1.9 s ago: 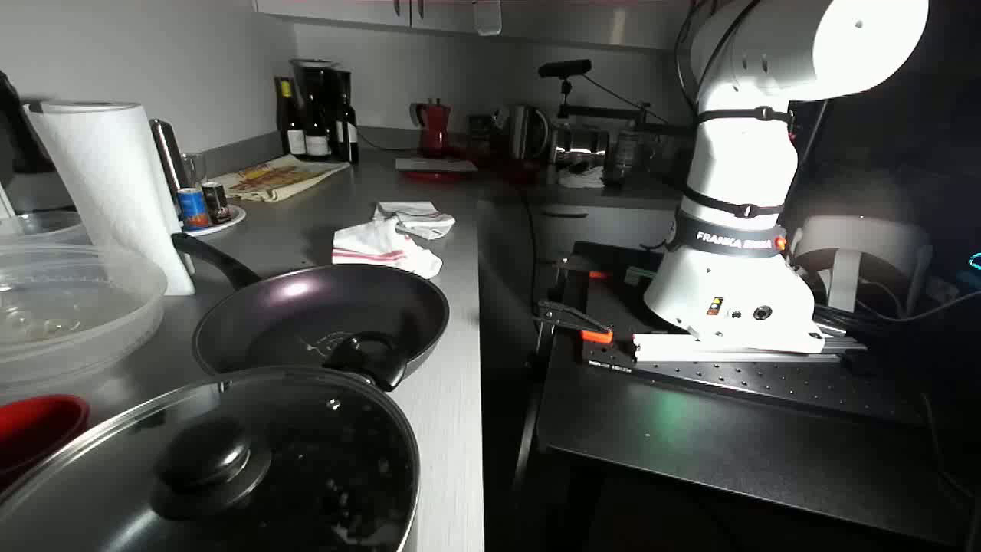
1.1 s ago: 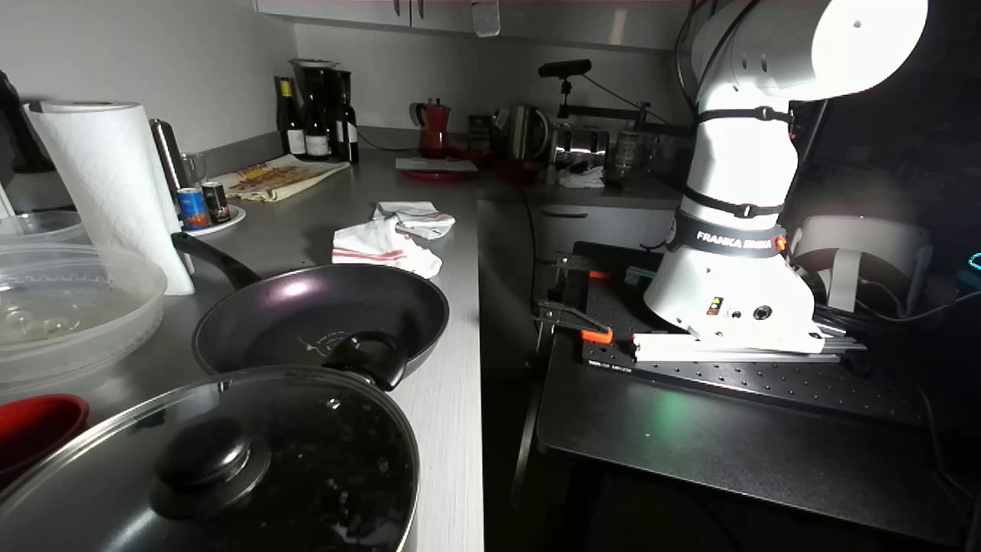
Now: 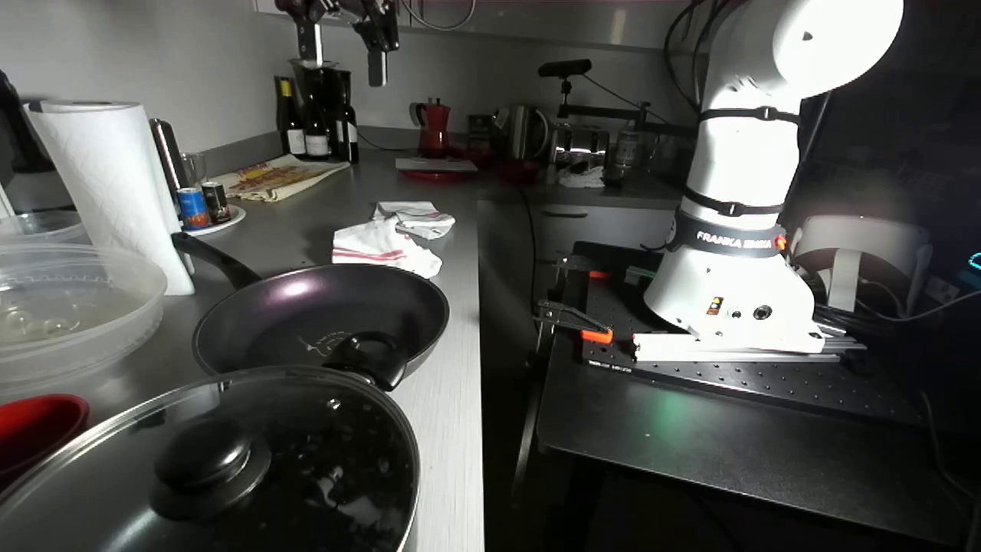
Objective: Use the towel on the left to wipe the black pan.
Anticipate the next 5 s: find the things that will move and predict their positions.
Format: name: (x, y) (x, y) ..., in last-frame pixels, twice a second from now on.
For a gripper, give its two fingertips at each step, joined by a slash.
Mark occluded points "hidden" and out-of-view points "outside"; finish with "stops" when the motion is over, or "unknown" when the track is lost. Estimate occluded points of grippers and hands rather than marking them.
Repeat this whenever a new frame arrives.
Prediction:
white towel with red stripes: (383, 250) (383, 250) (383, 250) (383, 250) (383, 250) (383, 250) (383, 250) (383, 250) (384, 250) (380, 241) (371, 226)
gripper: (376, 87)/(318, 71) (363, 116)/(306, 110) (373, 147)/(322, 146) (388, 175)/(342, 177) (393, 195)/(348, 199) (384, 214)/(339, 216) (386, 228)/(343, 233) (394, 238)/(352, 243) (407, 247)/(365, 253) (400, 254)/(377, 258) (387, 250)/(381, 251)

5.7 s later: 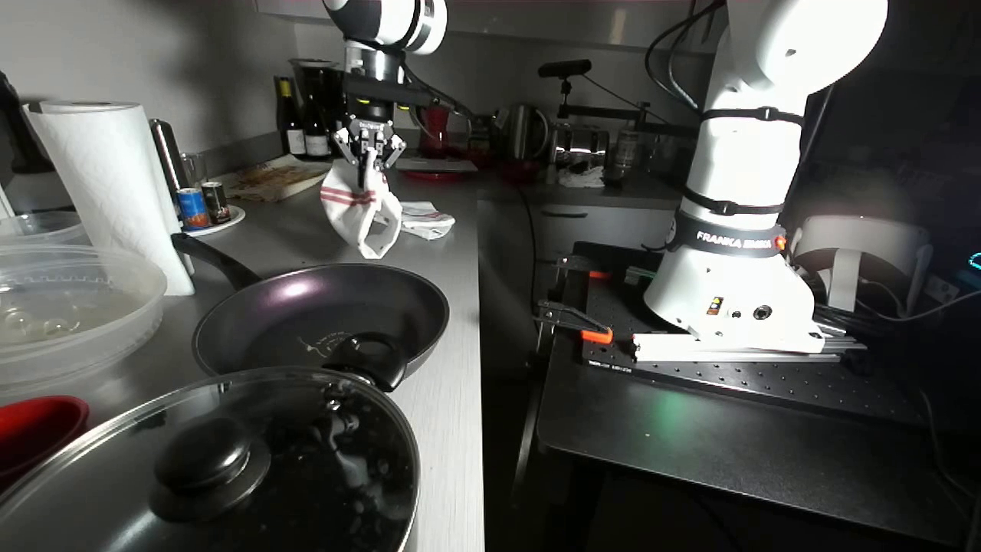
white towel with red stripes: (360, 205) (343, 169) (333, 187) (342, 239) (351, 274) (351, 285) (353, 294) (349, 299) (346, 304) (337, 308) (319, 325)
gripper: (371, 190)/(365, 190) (354, 145)/(348, 144) (337, 162)/(330, 162) (349, 220)/(343, 223) (353, 252)/(348, 255) (356, 261)/(351, 264) (357, 276)/(352, 280) (351, 290)/(347, 294) (346, 297)/(342, 301) (337, 299)/(333, 303) (322, 319)/(318, 324)

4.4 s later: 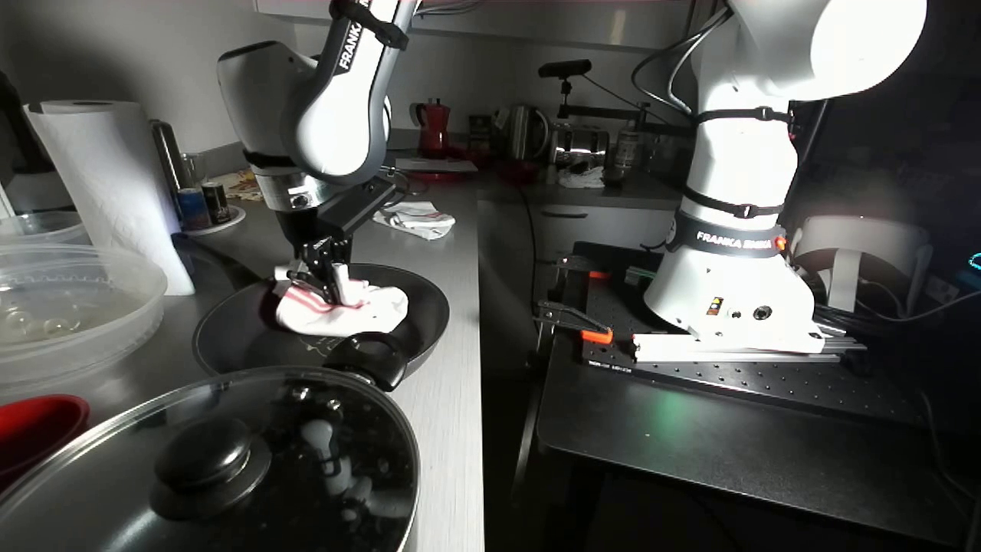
white towel with red stripes: (340, 305) (322, 321) (314, 341) (315, 342) (321, 334) (327, 330) (335, 327) (354, 334) (366, 332) (361, 308) (358, 308)
gripper: (339, 298)/(335, 302) (325, 313)/(322, 318) (317, 349)/(314, 355) (321, 353)/(319, 359) (327, 309)/(324, 313) (330, 304)/(326, 308) (340, 327)/(337, 332) (379, 356)/(378, 361) (376, 337)/(374, 342) (363, 299)/(359, 303) (361, 297)/(358, 301)

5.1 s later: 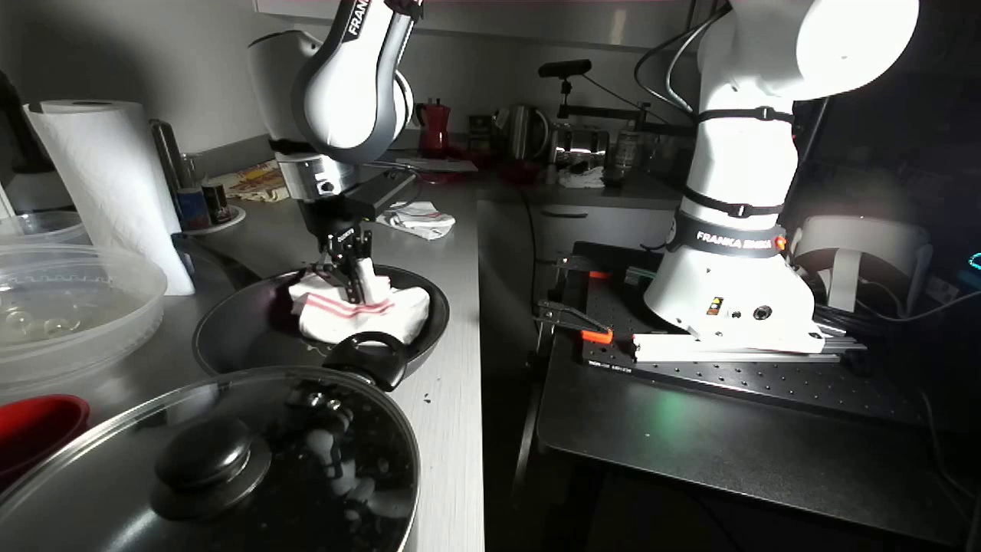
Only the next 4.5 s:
white towel with red stripes: (357, 308) (355, 332) (350, 350) (301, 304) (252, 258) (223, 216) (272, 190) (318, 168) (334, 202) (350, 237)
gripper: (361, 299)/(358, 303) (359, 330)/(356, 335) (357, 366)/(355, 372) (332, 361)/(329, 366) (269, 297)/(264, 300) (223, 182)/(215, 182) (276, 132)/(269, 131) (328, 158)/(322, 157) (353, 210)/(348, 211) (358, 231)/(352, 232)

